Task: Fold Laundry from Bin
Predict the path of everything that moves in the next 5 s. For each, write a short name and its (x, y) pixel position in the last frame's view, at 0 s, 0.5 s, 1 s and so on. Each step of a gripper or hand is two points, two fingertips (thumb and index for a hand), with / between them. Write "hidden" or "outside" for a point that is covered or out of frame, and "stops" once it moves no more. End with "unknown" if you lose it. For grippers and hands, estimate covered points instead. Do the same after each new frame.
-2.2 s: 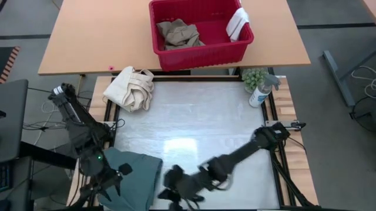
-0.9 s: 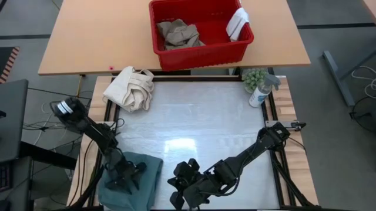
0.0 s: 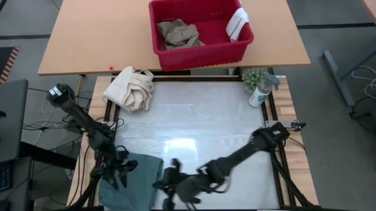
red plastic bin: (200, 32) (200, 32) (200, 32) (200, 32) (200, 32) (200, 32) (198, 32) (192, 32) stops
hand on the left: outside outside outside outside outside outside (164, 171)/(158, 163) (150, 156)/(143, 149) (136, 167)/(131, 161) (119, 196)/(114, 188) (142, 172)/(137, 164)
robot's left gripper: (126, 188)/(119, 190) (114, 169)/(106, 174) (127, 169)/(121, 174) (136, 128)/(134, 135) (162, 81)/(165, 85) (175, 36)/(182, 40) (171, 36)/(176, 37) (153, 31)/(158, 33) (157, 1)/(163, 3) outside outside/(167, 3)
robot's right gripper: (153, 184)/(153, 184) (129, 189)/(129, 189) (135, 187)/(135, 187) (158, 145)/(159, 145) (216, 86)/(216, 85) (245, 49)/(247, 47) (241, 44)/(243, 42) (232, 44)/(233, 42) (239, 35)/(241, 34) (238, 35)/(239, 34) (241, 34)/(243, 32)

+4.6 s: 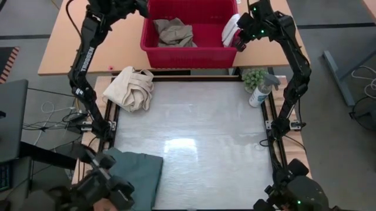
red plastic bin: (191, 32) (191, 32) (191, 32) (191, 32) (191, 32) (191, 32) (191, 34) (191, 40) (191, 45) stops
khaki shorts: (175, 34) (175, 34) (175, 34) (175, 34) (175, 34) (175, 34) (175, 36) (176, 42) (176, 47) stops
small white cloth: (233, 29) (233, 29) (233, 29) (233, 29) (233, 29) (234, 28) (235, 30) (236, 36) (236, 44) (237, 47) (237, 47)
hand on the left: (115, 203)/(110, 195) (149, 164)/(143, 156) (159, 156)/(153, 149) (167, 160)/(160, 153) (161, 175)/(154, 167) (152, 189)/(146, 181) (148, 198)/(141, 189) stops
hand on the right: outside (282, 203)/(290, 189) (277, 203)/(285, 188) (270, 199)/(282, 180) (247, 179)/(260, 165) (221, 157)/(233, 149) (205, 154)/(214, 148) (200, 168)/(208, 159) (192, 163)/(202, 155) (192, 165)/(201, 156) (199, 165)/(206, 156)
robot's left gripper: outside outside/(169, 3) (170, 10)/(177, 15) (174, 7)/(181, 12) (176, 7)/(183, 13) (175, 9)/(181, 13) (169, 13)/(175, 17) (165, 13)/(172, 19) (165, 16)/(172, 21) stops
robot's right gripper: (238, 35)/(239, 34) (241, 34)/(243, 32) (239, 37)/(240, 36) (232, 29)/(233, 28) (226, 13)/(228, 11) outside (195, 22)/(196, 22) (186, 51)/(187, 50) (181, 28)/(187, 23) (183, 47)/(189, 43) (189, 51)/(192, 49)

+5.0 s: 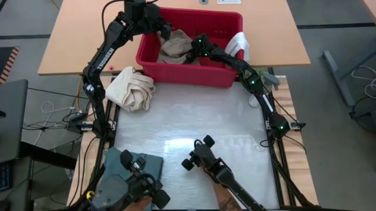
red plastic bin: (191, 47) (191, 47) (191, 47) (191, 47) (191, 47) (192, 43) (194, 38) (195, 32) (196, 28) stops
khaki shorts: (177, 49) (182, 43) (227, 19) (199, 111) (178, 129) (175, 130) stops
small white cloth: (237, 47) (237, 47) (237, 47) (237, 47) (237, 47) (236, 41) (235, 33) (233, 24) (232, 17) stops
hand on the left: (150, 197)/(144, 188) (150, 197)/(144, 188) (145, 189)/(137, 182) outside outside outside outside outside outside outside outside
hand on the right: (199, 165)/(206, 156) (209, 156)/(219, 148) outside outside outside (215, 198)/(226, 186) outside outside outside outside outside
robot's left gripper: (165, 18)/(172, 23) (165, 18)/(172, 23) (160, 7)/(168, 13) (164, 15)/(166, 19) (154, 29)/(153, 34) (158, 36)/(157, 43) (154, 53)/(157, 62) (162, 110)/(160, 121) (152, 139)/(150, 149) (162, 143)/(162, 153) (166, 124)/(166, 125)
robot's right gripper: (189, 51)/(192, 49) (192, 21)/(192, 21) outside (219, 57)/(219, 56) (206, 92)/(206, 84) (199, 82)/(201, 78) (207, 52)/(209, 48) (227, 96)/(226, 91) (222, 121)/(223, 116) (213, 135)/(214, 130) (214, 147)/(216, 142)

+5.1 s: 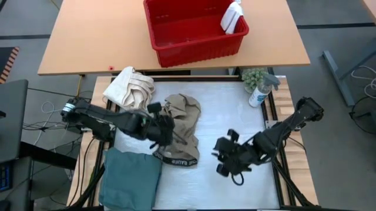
khaki shorts: (175, 130) (177, 114) (184, 89) (188, 83) (191, 74) (192, 71) (192, 71) (193, 80) (190, 96) (189, 107) (192, 115)
robot's left gripper: (170, 120)/(170, 120) (173, 91)/(173, 91) (176, 49)/(176, 49) (179, 35)/(179, 35) (181, 32)/(181, 32) (180, 29)/(180, 29) (181, 30)/(181, 30) (181, 33)/(181, 33) (151, 39)/(151, 39) (145, 41)/(145, 41) (159, 48)/(159, 48)
robot's right gripper: (212, 153)/(214, 149) (193, 161)/(194, 155) (189, 161)/(191, 150) (187, 142)/(190, 132) (188, 130)/(191, 120) (186, 133)/(188, 122) (182, 124)/(184, 116) (193, 122)/(194, 121) (220, 117)/(220, 117) (240, 57)/(240, 56) (241, 49)/(242, 49)

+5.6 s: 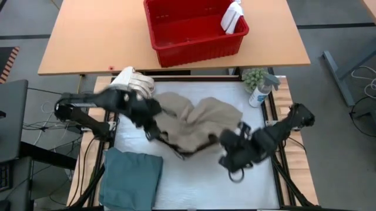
khaki shorts: (195, 124) (207, 143) (206, 151) (205, 158) (205, 158) (205, 158) (205, 155) (207, 144) (207, 137) stops
robot's left gripper: (156, 128)/(156, 128) (169, 167)/(169, 167) (168, 173)/(168, 177) (182, 152)/(183, 159) (180, 150)/(182, 156) (181, 142)/(184, 148) (181, 138)/(185, 144) (181, 135)/(185, 141) (180, 140)/(184, 146) (183, 151)/(186, 157) (184, 151)/(187, 157)
robot's right gripper: (223, 140)/(224, 140) (248, 170)/(248, 169) (245, 177)/(249, 166) (216, 125)/(223, 117) (209, 123)/(209, 115) (205, 120)/(205, 113) (202, 122)/(202, 121) (197, 99)/(197, 99) (210, 106)/(212, 98) (210, 94)/(213, 88) (210, 100)/(211, 93)

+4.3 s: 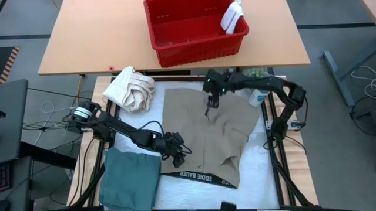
robot's left gripper: (183, 149)/(186, 155) (183, 152)/(187, 158) (184, 150)/(187, 156) (183, 151)/(186, 156) (187, 130)/(190, 136) (183, 129)/(185, 136) (186, 144)/(188, 150) (186, 144)/(189, 150) (185, 148)/(188, 154) stops
robot's right gripper: (208, 99)/(210, 91) (212, 95)/(213, 88) (198, 93)/(199, 86) (191, 71)/(194, 66) (214, 104)/(216, 99) (233, 149)/(233, 142) (226, 177)/(226, 169) (218, 178)/(219, 171) (215, 166)/(216, 162) (216, 186)/(216, 186) (208, 188)/(207, 183)

